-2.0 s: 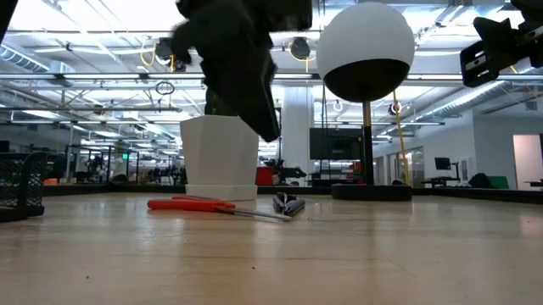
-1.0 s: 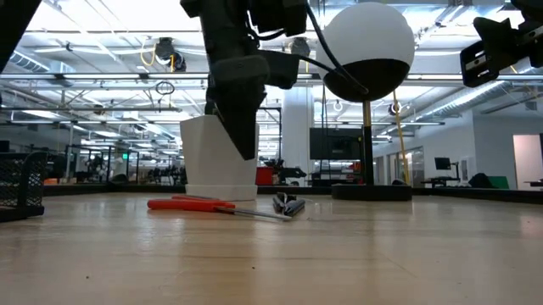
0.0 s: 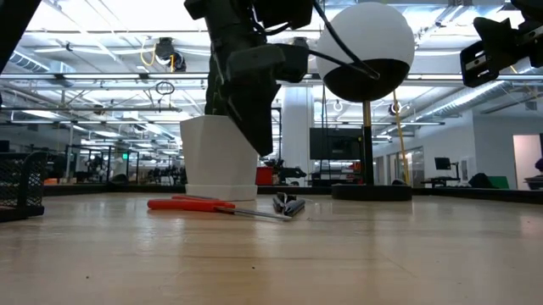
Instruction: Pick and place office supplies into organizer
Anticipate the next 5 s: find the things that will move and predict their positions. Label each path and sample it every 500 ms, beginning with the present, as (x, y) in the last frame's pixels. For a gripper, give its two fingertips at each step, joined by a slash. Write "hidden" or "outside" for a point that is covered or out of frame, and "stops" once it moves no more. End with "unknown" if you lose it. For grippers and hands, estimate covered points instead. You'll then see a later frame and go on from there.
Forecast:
robot's left gripper: (272, 154)/(276, 153) (280, 117)/(286, 114) (283, 118)/(290, 112) (286, 155)/(293, 153) (283, 151)/(290, 151) (285, 152)/(295, 152) (284, 173)/(290, 176) (288, 188)/(293, 194) (290, 191)/(295, 197) stops

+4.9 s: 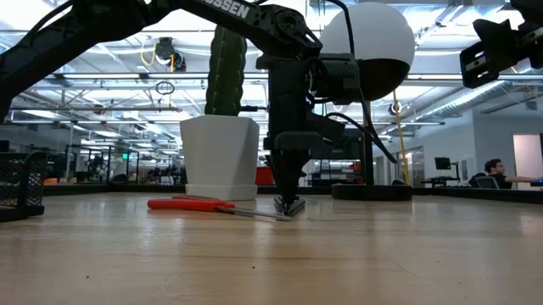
black binder clip: (288, 200) (289, 199) (296, 182) (301, 161) (216, 106) (110, 42) hidden hidden hidden hidden hidden
robot's left gripper: (291, 193)/(295, 196) (292, 193)/(295, 197) (299, 176)/(303, 178) (300, 159)/(306, 158) (259, 156)/(265, 154) (160, 87)/(137, 74) outside outside outside outside outside

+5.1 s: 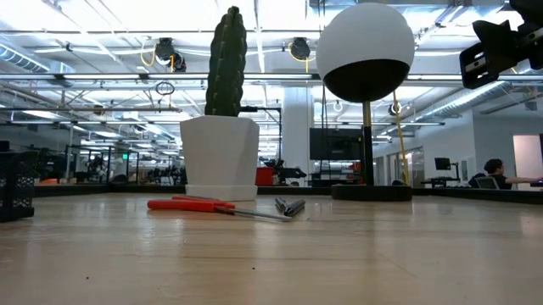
red-handled scissors: (212, 207) (212, 207) (212, 207) (212, 207) (212, 207) (212, 207) (212, 207) (212, 207) (213, 207) (213, 206) (208, 196)
robot's left gripper: outside outside (82, 105)/(13, 110) (208, 107)/(187, 111) (229, 113)/(214, 107) (161, 152)/(143, 150) (175, 194)/(155, 199) (188, 196)/(174, 199) (187, 220)/(176, 225) (182, 223)/(181, 224) (183, 213)/(183, 214)

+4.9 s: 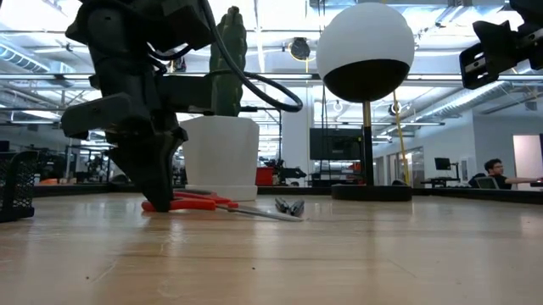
red-handled scissors: (213, 205) (187, 161) (120, 51) hidden hidden hidden hidden hidden hidden hidden hidden
robot's left gripper: (185, 217)/(184, 218) (168, 178)/(167, 178) (101, 82)/(99, 82) outside outside outside stops

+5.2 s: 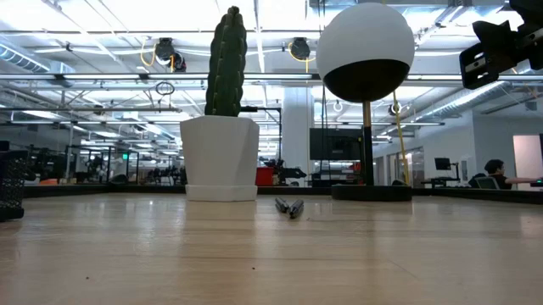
black pen: (297, 209) (297, 209) (297, 209) (297, 209) (297, 209) (297, 209) (296, 209) (291, 209) (265, 207) (260, 210) (255, 204)
black pen: (282, 205) (282, 205) (282, 205) (282, 205) (282, 205) (281, 205) (280, 205) (275, 205) (252, 204) (241, 203) (240, 202)
robot's left gripper: outside outside (60, 60)/(65, 47) (236, 97)/(250, 89) (291, 122)/(304, 111) (303, 165)/(319, 158) (299, 175)/(316, 169) (294, 204)/(312, 201) (290, 210)/(303, 211) (323, 207)/(327, 207) (334, 205)/(337, 205)

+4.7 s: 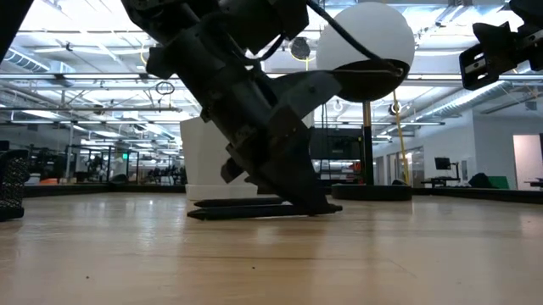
black pen: (264, 212) (249, 199) (178, 2) hidden hidden hidden hidden hidden hidden hidden hidden
robot's left gripper: (330, 207)/(332, 206) (337, 194)/(340, 193) outside outside outside outside outside outside outside outside outside

